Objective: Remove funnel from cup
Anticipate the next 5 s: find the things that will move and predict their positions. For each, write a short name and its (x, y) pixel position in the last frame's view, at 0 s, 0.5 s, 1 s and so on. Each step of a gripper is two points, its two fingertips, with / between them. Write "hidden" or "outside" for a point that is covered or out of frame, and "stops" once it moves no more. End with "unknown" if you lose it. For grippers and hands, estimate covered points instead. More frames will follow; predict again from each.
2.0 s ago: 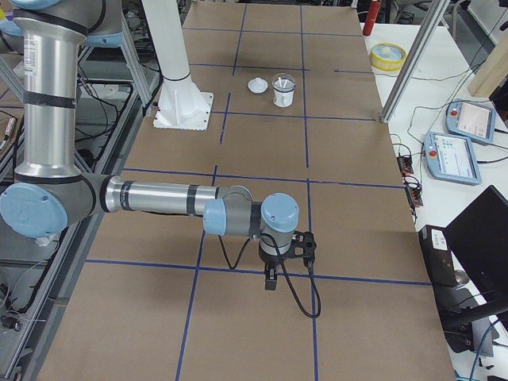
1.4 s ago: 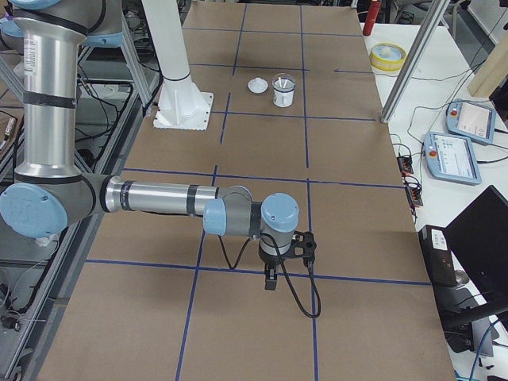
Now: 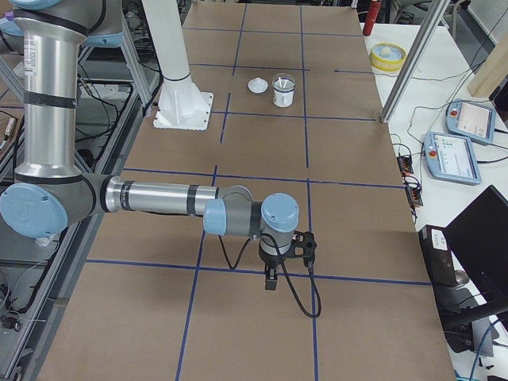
clear glass funnel: (283, 82) (283, 82) (283, 82) (283, 82) (283, 82) (283, 81) (283, 77) (293, 62) (310, 49) (340, 51) (347, 61)
robot's left gripper: outside/(312, 3) (309, 37)/(312, 43) (294, 71)/(300, 81) (281, 85)/(286, 96) (282, 89)/(285, 95) (285, 90)/(286, 92) (286, 86)/(286, 87) (289, 64)/(289, 65) (315, 45)/(315, 46) (350, 43)/(350, 43) (356, 53)/(357, 53)

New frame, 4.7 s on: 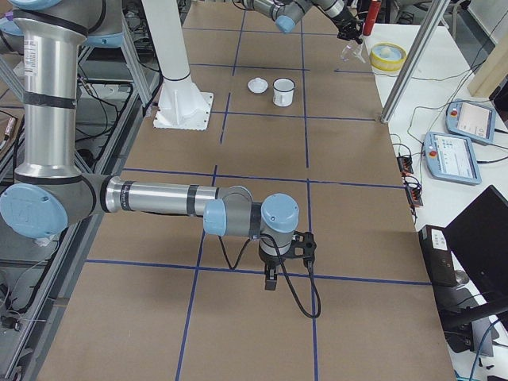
clear glass funnel: (353, 52) (343, 68) (336, 80) stops
robot's left gripper: (358, 46)/(358, 45) (351, 61)/(351, 61) (339, 74)/(339, 74) (339, 73)/(340, 73) (336, 76)/(339, 74) (332, 72)/(343, 66) (307, 55)/(316, 57) (289, 48)/(291, 55) (272, 62)/(271, 70) (258, 75)/(256, 84) (255, 79)/(254, 88)

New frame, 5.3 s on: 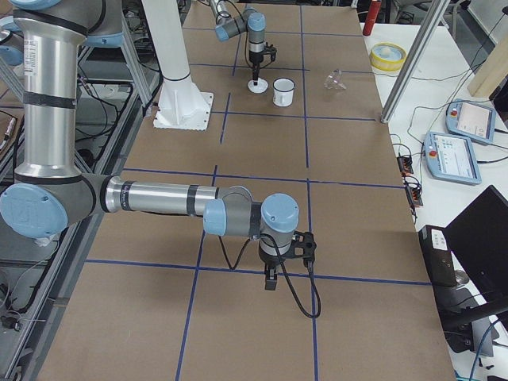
white lid with knob: (257, 85) (257, 85) (257, 85) (259, 82) (261, 78) (264, 74) (276, 70) (288, 68) (289, 74) (288, 77) (286, 79)
robot's left gripper: (255, 80)/(254, 87) (255, 80)/(254, 87) (256, 80)/(255, 87) (257, 80)/(257, 86) (257, 82)/(257, 85) (261, 73)/(261, 77) (277, 58)/(278, 62) (286, 64)/(288, 68) (288, 69)/(289, 73) (288, 73)/(289, 77) (283, 77)/(284, 81)

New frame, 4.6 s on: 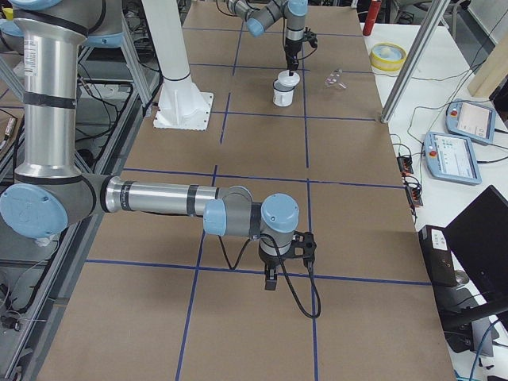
robot's left gripper: (287, 74)/(289, 78) (282, 77)/(284, 81) (281, 78)/(283, 82) (282, 78)/(283, 82) (281, 70)/(286, 80) (297, 43)/(298, 52) (311, 2)/(307, 12) outside outside stops

